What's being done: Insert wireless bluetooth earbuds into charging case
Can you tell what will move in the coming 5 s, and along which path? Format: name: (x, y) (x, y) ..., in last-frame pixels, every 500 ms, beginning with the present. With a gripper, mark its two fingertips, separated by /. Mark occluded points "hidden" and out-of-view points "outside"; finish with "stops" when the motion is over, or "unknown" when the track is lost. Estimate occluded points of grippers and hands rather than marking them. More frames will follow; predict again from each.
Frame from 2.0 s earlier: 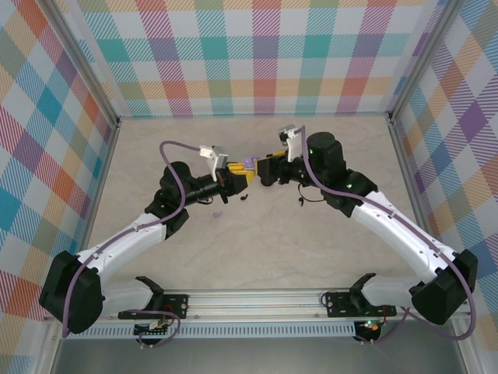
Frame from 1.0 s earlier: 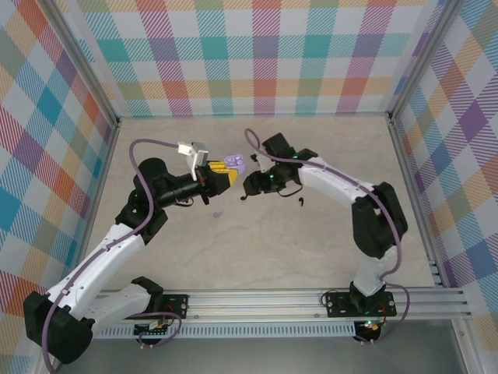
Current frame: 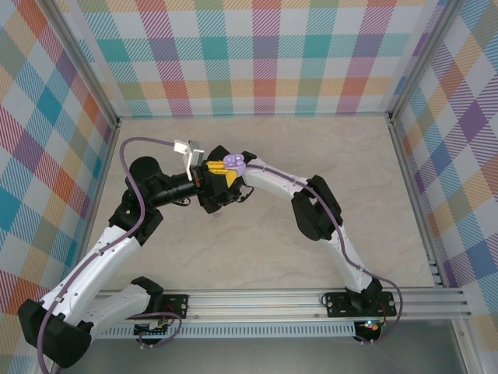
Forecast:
purple earbud: (217, 214) (217, 214) hidden hidden hidden hidden hidden (252, 207) (261, 205) (269, 202) (275, 201)
robot's right gripper: (209, 209)/(220, 203) (209, 213)/(219, 204) (211, 216)/(220, 205) (216, 213)/(223, 205) (235, 209)/(242, 203) (249, 210)/(255, 206) (242, 203)/(250, 197) (245, 207)/(251, 201) (248, 206)/(253, 202) (268, 198)/(273, 197) (270, 200)/(280, 195)

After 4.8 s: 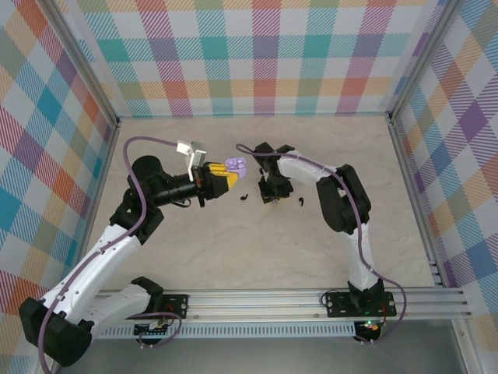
purple earbud: (275, 201) hidden hidden hidden hidden hidden hidden (265, 160) (254, 163) (242, 166) (237, 168)
robot's left gripper: (233, 170)/(235, 174) (233, 170)/(235, 174) (233, 170)/(235, 174) (233, 170)/(235, 174) (233, 170)/(235, 174) (234, 169)/(236, 172) (233, 170)/(236, 173) (236, 171)/(239, 174) (242, 174)/(245, 178) stops
robot's right gripper: (271, 199)/(280, 196) (271, 200)/(279, 194) (273, 201)/(279, 195) (273, 201)/(278, 196) (277, 198)/(280, 196) (286, 186)/(290, 187) (279, 161)/(282, 162) (268, 155)/(270, 155) (252, 157)/(254, 156) (243, 160)/(246, 158) (240, 160)/(244, 158)

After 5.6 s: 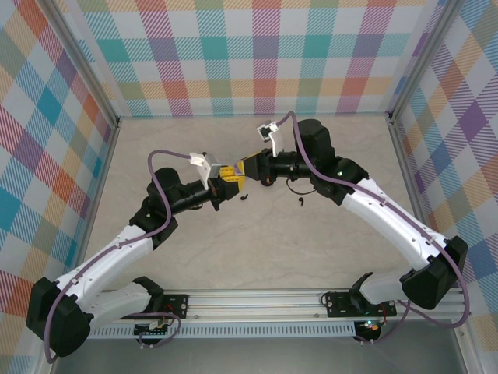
purple earbud: (237, 168) (237, 168) (237, 168) (238, 168) (240, 169) (243, 171) (245, 174) stops
robot's right gripper: (240, 161)/(243, 159) (240, 161)/(244, 159) (241, 160)/(245, 158) (243, 162)/(247, 160) (244, 162)/(248, 160) (247, 166)/(251, 164) (250, 169)/(254, 167) (248, 168)/(252, 166) stops

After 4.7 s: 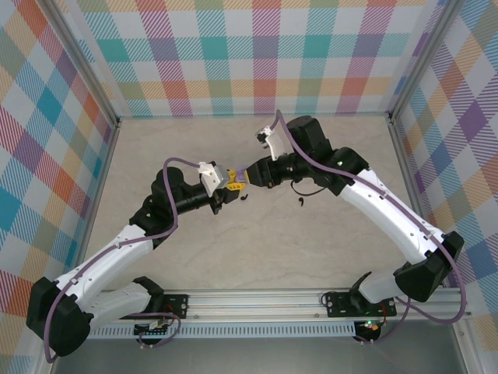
purple charging case: (241, 175) (241, 175) (241, 175) (245, 177) (249, 179) (252, 179) (256, 181) (258, 183) (259, 183) stops
purple earbud: (243, 177) (242, 177) (241, 177) hidden hidden hidden hidden (263, 185) (264, 185) stops
robot's left gripper: (241, 177)/(243, 182) (241, 177)/(243, 183) (241, 178)/(243, 183) (245, 180)/(247, 185) (249, 181)/(251, 186) (253, 181)/(255, 186) (255, 181)/(257, 186) (255, 184)/(256, 190) (257, 185)/(258, 190) (260, 185)/(261, 190) (260, 183)/(261, 188)
robot's right gripper: (247, 172)/(251, 170) (246, 172)/(251, 170) (246, 173)/(252, 170) (246, 173)/(253, 170) (245, 175)/(256, 169) (246, 176)/(256, 169) (258, 169)/(271, 161) (280, 162)/(289, 160) (268, 168)/(273, 165) stops

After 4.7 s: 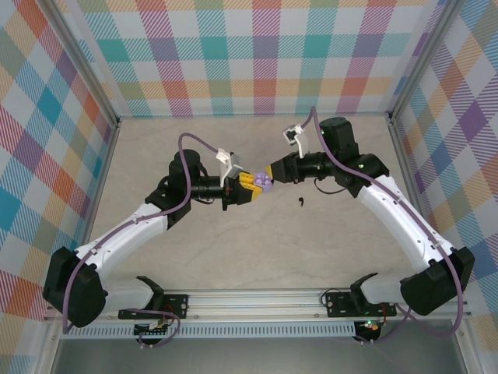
purple charging case: (262, 182) (262, 182) (261, 182) (261, 181) (261, 180) (241, 169) (223, 183) (220, 189) stops
robot's left gripper: (260, 184)/(261, 189) (260, 184)/(261, 188) (259, 184)/(260, 189) (259, 185)/(260, 190) (258, 180)/(260, 184) (233, 167)/(236, 168) (220, 187)/(223, 186) (216, 191)/(222, 189) (199, 189)/(216, 186) (199, 178)/(216, 177) (201, 189)/(218, 188)
robot's right gripper: (268, 168)/(273, 164) (268, 168)/(273, 165) (272, 168)/(278, 166) (267, 172)/(272, 169) (273, 169)/(280, 166) (284, 167)/(293, 165) (284, 169)/(294, 166) (284, 170)/(294, 168) (279, 177)/(289, 175) (266, 170)/(280, 167) (263, 171)/(277, 167)

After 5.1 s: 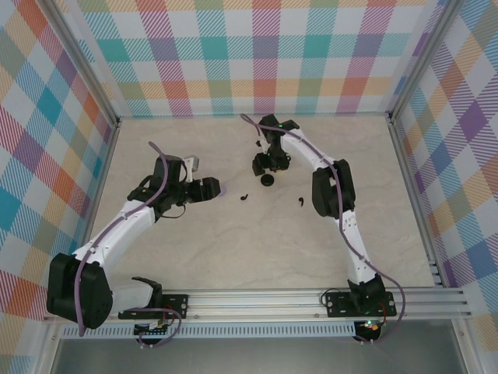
black round charging case: (267, 180) (268, 185) (268, 210) stops
robot's left gripper: (200, 189)/(218, 188) (200, 191)/(217, 190) (202, 195)/(219, 194) (218, 197)/(232, 197) (249, 207)/(254, 207) (253, 214)/(257, 214) (257, 215)/(260, 215) (257, 216)/(261, 216) (266, 223)/(270, 223) (263, 217)/(270, 218) (244, 204)/(255, 203)
robot's right gripper: (261, 173)/(276, 169) (262, 181)/(270, 177) (261, 204)/(269, 199) (266, 196)/(277, 190) (285, 215)/(291, 214) (281, 215)/(286, 215) (278, 212)/(283, 212) (277, 210)/(283, 210) (272, 200)/(278, 200) (276, 193)/(284, 192) (276, 201)/(284, 201)

